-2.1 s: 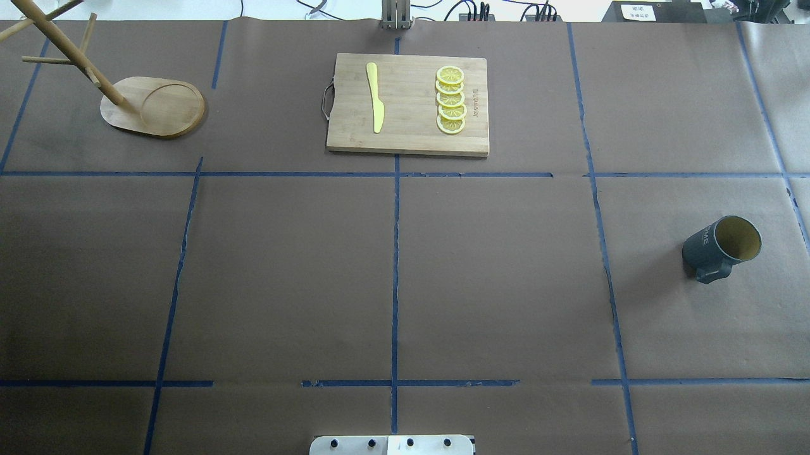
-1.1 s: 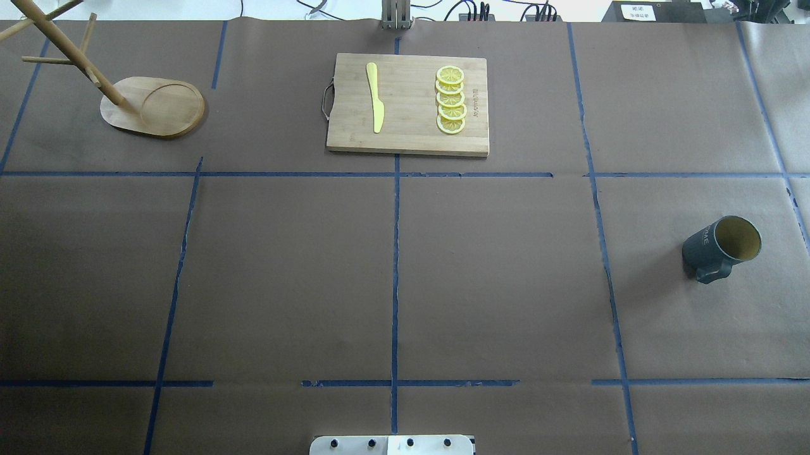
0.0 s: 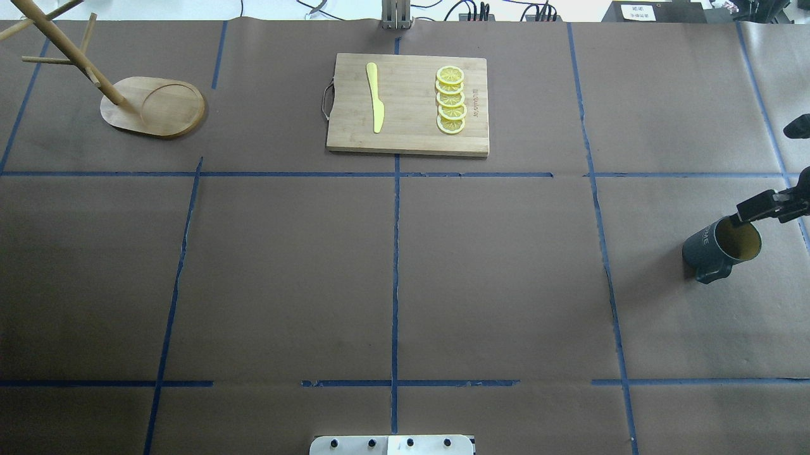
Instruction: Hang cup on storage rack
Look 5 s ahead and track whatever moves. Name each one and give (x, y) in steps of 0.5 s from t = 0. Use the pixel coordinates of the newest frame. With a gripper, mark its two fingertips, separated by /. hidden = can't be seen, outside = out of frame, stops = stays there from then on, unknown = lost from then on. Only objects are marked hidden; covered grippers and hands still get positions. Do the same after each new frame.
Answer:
dark teal mug: (721, 248) (721, 248) (721, 248) (692, 240) (541, 238) (430, 240) (400, 245) stops
robot's left gripper: outside outside outside outside outside outside outside outside outside/(28, 187) (139, 177)/(172, 201) (243, 212)/(279, 241)
robot's right gripper: (738, 221)/(782, 216) (742, 245)/(786, 239) (737, 246)/(767, 242) (722, 232)/(724, 232) (568, 232)/(571, 232) (445, 240)/(447, 240) (421, 247)/(424, 247) (410, 242)/(428, 246) (448, 207)/(498, 222) (526, 171)/(577, 186) (587, 148)/(638, 162)

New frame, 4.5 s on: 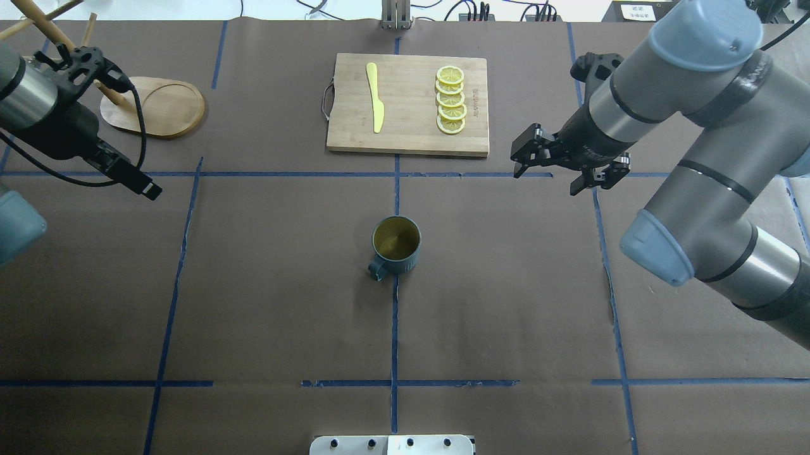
dark teal mug: (396, 245) (396, 245) (396, 245) (396, 245) (396, 245) (396, 245) (396, 245) (388, 209) (338, 146) (264, 83) (204, 49)
robot's left gripper: (129, 173)/(162, 198) (235, 209)/(271, 237) (316, 239)/(351, 272) (348, 247)/(382, 277) (355, 254)/(387, 282) (357, 255)/(386, 279) (369, 265)/(385, 278) (376, 247)/(384, 254) (334, 171)/(342, 174) (267, 117)/(273, 114) (209, 75)/(211, 66)
robot's right gripper: (520, 173)/(571, 189) (582, 150)/(634, 164) (617, 136)/(668, 149) (621, 134)/(672, 147) stops

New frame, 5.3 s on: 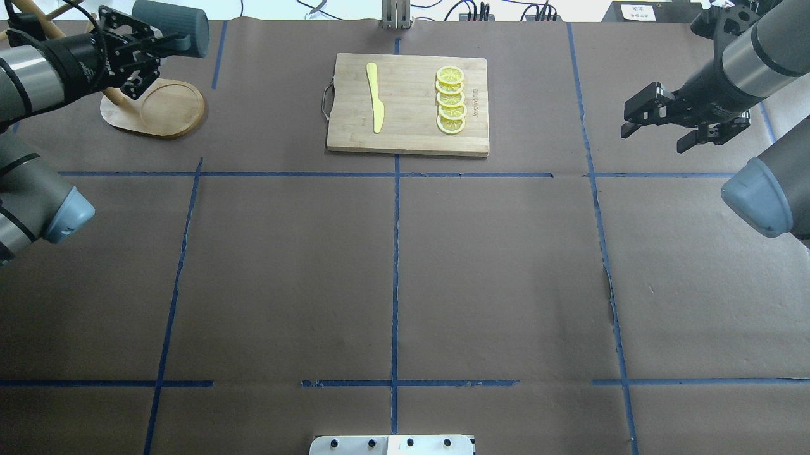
dark teal mug: (170, 29) (146, 18) (123, 7) (107, 6) (97, 13) (88, 17) stops
robot's left gripper: (180, 49)/(178, 37) outside outside outside (97, 13)/(88, 1) (87, 15)/(77, 3) (90, 24)/outside (85, 48)/outside (58, 84)/(26, 35) (15, 105)/(14, 79) outside
robot's right gripper: (625, 134)/(677, 147) (626, 133)/(678, 146) (626, 133)/(678, 146) (625, 133)/(677, 145) (622, 132)/(675, 145) (619, 134)/(671, 146) (617, 136)/(669, 148) (615, 139)/(667, 150) (615, 140)/(667, 151) (612, 145)/(664, 156) (644, 159)/(697, 167)

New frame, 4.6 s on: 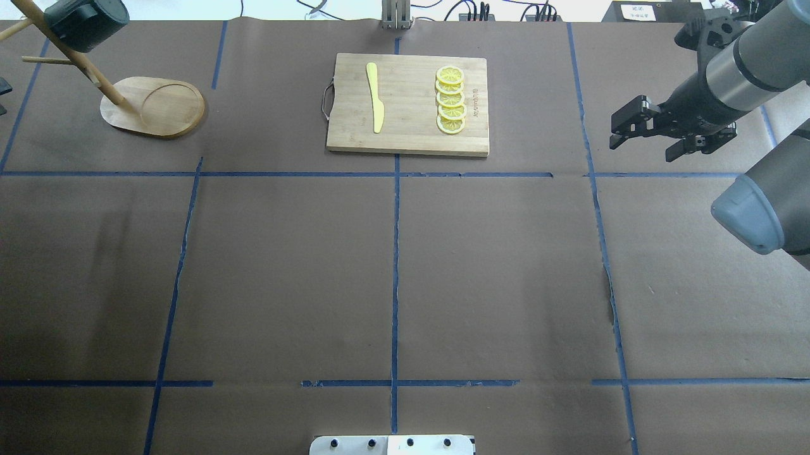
robot's left gripper: (3, 105)/(9, 85) outside outside outside outside outside outside outside outside outside outside
robot's right gripper: (614, 146)/(666, 157) (658, 162)/(711, 169) (731, 159)/(784, 157) (779, 168)/outside outside outside outside outside outside outside outside

